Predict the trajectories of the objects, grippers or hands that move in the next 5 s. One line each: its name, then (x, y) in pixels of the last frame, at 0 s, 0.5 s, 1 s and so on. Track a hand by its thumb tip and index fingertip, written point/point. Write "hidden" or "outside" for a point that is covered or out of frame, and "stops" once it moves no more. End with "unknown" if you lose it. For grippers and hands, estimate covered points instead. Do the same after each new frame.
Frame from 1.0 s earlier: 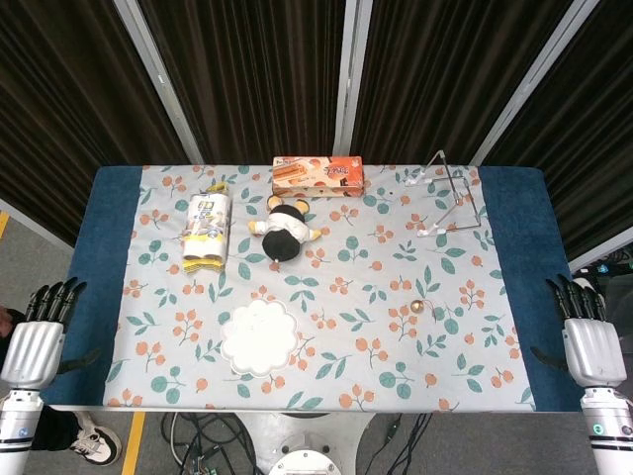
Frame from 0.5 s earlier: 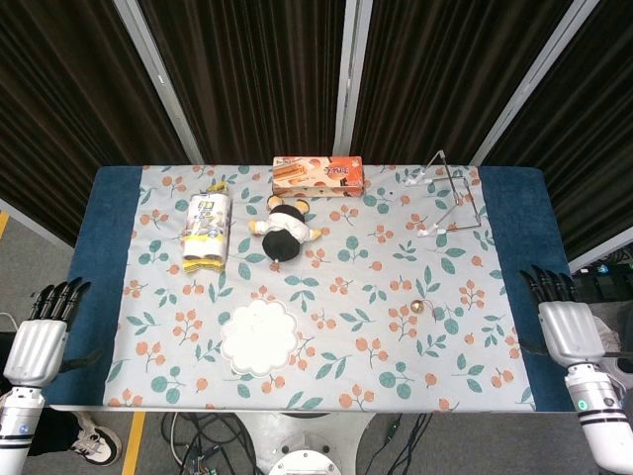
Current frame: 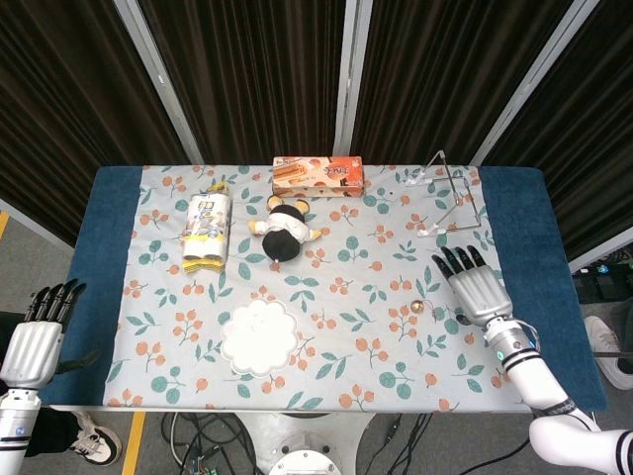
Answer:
small golden bell: (417, 306) (417, 306) (417, 306) (417, 306) (417, 306) (417, 306) (417, 306) (417, 306) (417, 306) (417, 302) (417, 276)
right robot hand: (456, 317)/(432, 255) (435, 316)/(409, 264) (427, 313)/(406, 269) (421, 310)/(404, 273) (418, 309)/(404, 276) (418, 308)/(404, 278) (420, 308)/(408, 280) (419, 307)/(408, 283) (419, 307)/(409, 286) (421, 303)/(412, 288) (424, 277)/(417, 266)

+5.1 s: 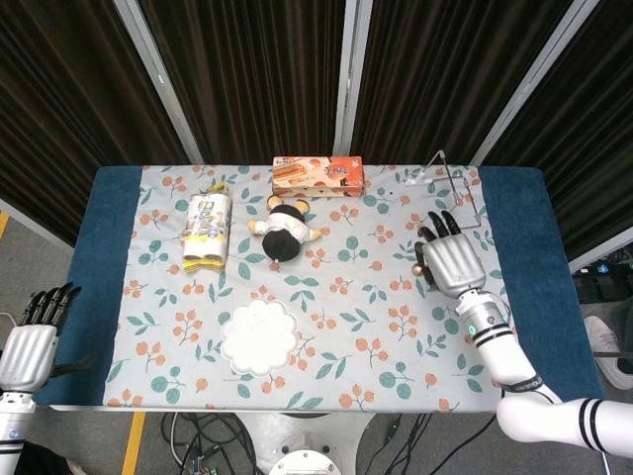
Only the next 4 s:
small golden bell: (417, 269) (420, 261) (413, 268) (424, 261) (435, 287) (435, 302) (435, 307) stops
right robot hand: (424, 271)/(418, 260) (427, 262)/(423, 253) (420, 269)/(417, 260) (432, 261)/(429, 253) (440, 287)/(436, 278) (440, 302)/(434, 291) (440, 306)/(432, 293) (447, 312)/(435, 277) (458, 318)/(440, 254)

